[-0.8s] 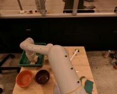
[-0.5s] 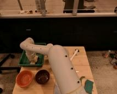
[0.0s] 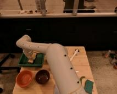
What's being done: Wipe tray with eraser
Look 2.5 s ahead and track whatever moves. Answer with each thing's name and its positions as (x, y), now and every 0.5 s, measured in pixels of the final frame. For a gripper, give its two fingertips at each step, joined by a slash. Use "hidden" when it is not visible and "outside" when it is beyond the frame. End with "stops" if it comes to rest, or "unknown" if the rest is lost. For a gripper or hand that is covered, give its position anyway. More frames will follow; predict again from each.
beige eraser: (34, 56) (38, 55) (40, 56) (34, 58) (32, 59) (35, 58)
robot's right gripper: (31, 59)/(30, 59) (37, 57)/(36, 56) (38, 58)/(38, 58) (31, 61)/(30, 61) (27, 63)/(26, 63) (33, 60)/(32, 60)

